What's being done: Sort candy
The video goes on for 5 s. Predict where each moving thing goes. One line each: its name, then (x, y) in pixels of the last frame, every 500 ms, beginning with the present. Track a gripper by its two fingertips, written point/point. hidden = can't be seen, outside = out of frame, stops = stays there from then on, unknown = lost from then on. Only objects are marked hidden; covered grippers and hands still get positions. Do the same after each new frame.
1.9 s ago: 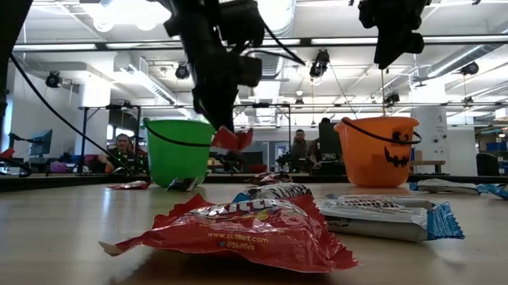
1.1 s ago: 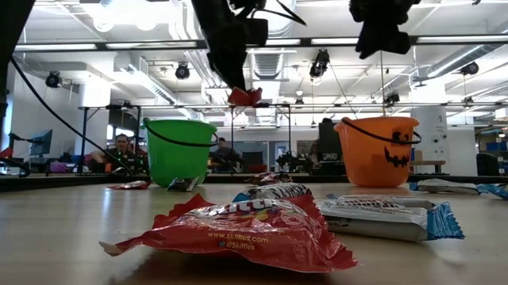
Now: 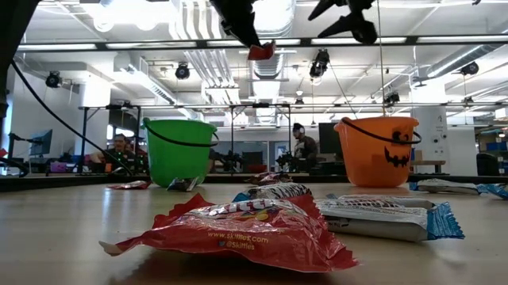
small red candy packet: (261, 51) (266, 46) (272, 40) (275, 37) (276, 38) (277, 38) (279, 41) (295, 51) (327, 71) (359, 89) (378, 95)
robot's left gripper: (261, 53)/(261, 53) (265, 48)/(265, 48) (273, 41)/(273, 41) (276, 39)/(276, 39) (276, 39)/(276, 39) (276, 39)/(276, 39) (276, 38)/(276, 38) (269, 43)/(269, 42) (253, 54)/(252, 52) (240, 60)/(239, 58) (240, 61)/(239, 59)
robot's right gripper: (308, 21)/(316, 37) (280, 20)/(288, 37) (277, 27)/(286, 42) (277, 26)/(285, 41) (281, 34)/(282, 34) (281, 33)/(281, 34) (282, 33)/(282, 34) (291, 39)/(292, 40) (326, 64)/(326, 65) (358, 83)/(358, 83) (374, 88)/(374, 88)

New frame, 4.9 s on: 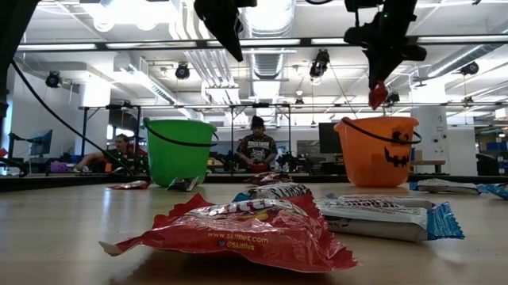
robot's left gripper: (240, 60)/(239, 59) (240, 61)/(238, 59) (240, 60)/(239, 59) (244, 61)/(243, 60) (263, 99)/(265, 98) (270, 121)/(273, 120) (271, 142)/(278, 139) (265, 165)/(277, 162) (268, 168)/(283, 164) (266, 170)/(282, 166) (268, 182)/(284, 178)
robot's right gripper: (373, 88)/(374, 88) (374, 88)/(374, 88) (374, 88)/(375, 88) (372, 88)/(378, 89) (382, 89)/(389, 90) (388, 90)/(396, 90) (391, 90)/(399, 90) stops

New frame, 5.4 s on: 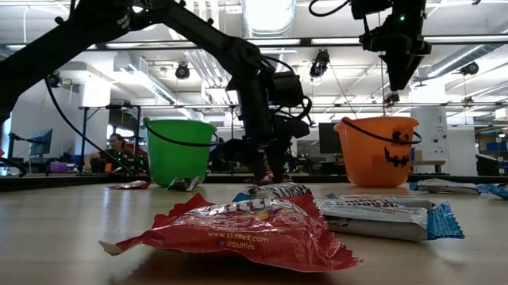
brown candy bar: (271, 177) (271, 178) (269, 150) (259, 116) (259, 89) (263, 66) (268, 42) (276, 34) (284, 31) (287, 32) (288, 32)
robot's left gripper: (266, 185)/(278, 183) (271, 184)/(272, 184) (265, 154)/(265, 154) (254, 114)/(254, 114) (249, 91)/(249, 91) (256, 59)/(256, 59) (266, 45)/(266, 44) (276, 35)/(276, 35) (282, 31)/(282, 31) (288, 34)/(288, 33) (286, 36)/(286, 36)
robot's right gripper: (395, 90)/(400, 90) (395, 90)/(400, 90) (386, 89)/(391, 90) (369, 83)/(377, 88) (332, 65)/(340, 74) (303, 41)/(310, 52) (288, 15)/(294, 28) (288, 16)/(294, 30) (282, 11)/(287, 25) (279, 21)/(285, 34) (281, 28)/(283, 32)

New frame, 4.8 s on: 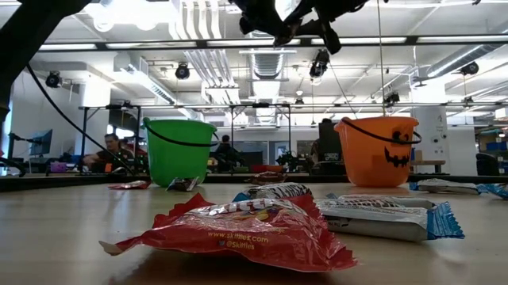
brown candy bar: (287, 32) (290, 32) (305, 29) (349, 18) (385, 9) hidden hidden hidden hidden hidden hidden
robot's left gripper: (286, 36)/(286, 36) (286, 36)/(287, 35) (276, 40)/(279, 35) (250, 57)/(252, 52) (241, 60)/(242, 56) (237, 61)/(237, 57) (234, 63)/(234, 59) (234, 63)/(233, 59) (234, 63)/(233, 59) (233, 63)/(232, 59) (230, 64)/(228, 61)
robot's right gripper: (280, 27)/(283, 34) (283, 27)/(284, 31) (298, 27)/(300, 31) (351, 26)/(353, 30) (375, 1)/(377, 6) outside outside outside outside outside outside

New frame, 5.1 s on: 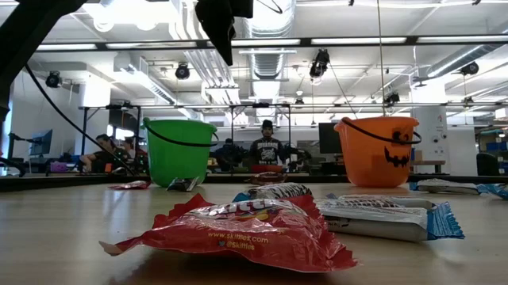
robot's left gripper: (229, 64)/(227, 61) (227, 65)/(226, 61) (233, 56)/(231, 45) (227, 61)/(223, 48) (230, 81)/(226, 68) (233, 104)/(229, 91) (276, 101)/(284, 81) (294, 130)/(307, 116) (278, 160)/(293, 153) (265, 168)/(280, 162) (273, 170)/(289, 162)

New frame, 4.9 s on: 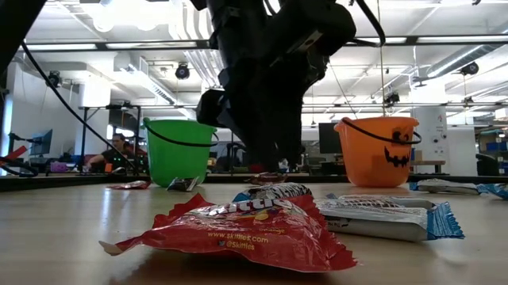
white Hershey's candy bar: (275, 195) (276, 195) (280, 196) (282, 196) (264, 150) (256, 93) (256, 75) (252, 60) (243, 54) (228, 56) (218, 60)
robot's left gripper: (273, 168)/(289, 161) (264, 185)/(280, 180) (269, 221)/(287, 216) (274, 205)/(275, 205) (254, 154)/(254, 154) (248, 97)/(248, 97) (248, 76)/(248, 76) (248, 64)/(248, 64) (240, 56)/(241, 56) (228, 59)/(228, 59) (213, 61)/(213, 61)

